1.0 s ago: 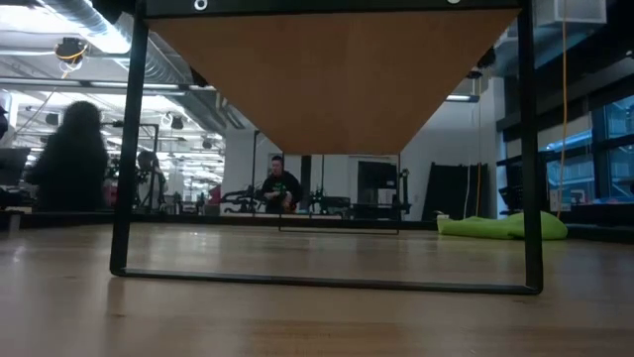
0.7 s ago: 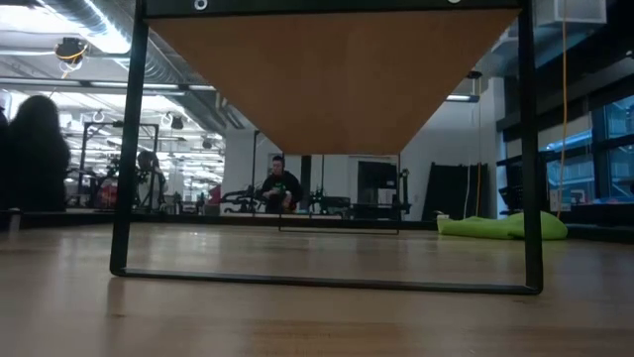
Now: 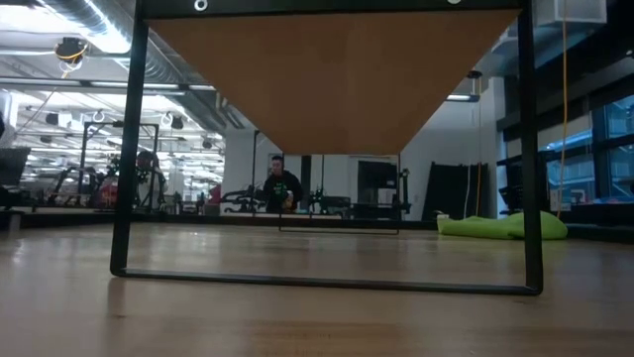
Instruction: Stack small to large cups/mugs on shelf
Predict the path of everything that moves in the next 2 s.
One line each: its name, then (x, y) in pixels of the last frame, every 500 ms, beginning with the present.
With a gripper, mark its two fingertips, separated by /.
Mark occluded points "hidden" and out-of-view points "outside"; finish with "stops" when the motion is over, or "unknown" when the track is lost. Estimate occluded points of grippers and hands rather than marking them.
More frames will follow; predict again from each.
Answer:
left gripper: outside outside (168, 68)/(163, 60) (170, 83)/(166, 72) (170, 89)/(166, 77)
right gripper: outside outside (539, 44)/(543, 30) (536, 56)/(539, 42) (535, 61)/(537, 48)

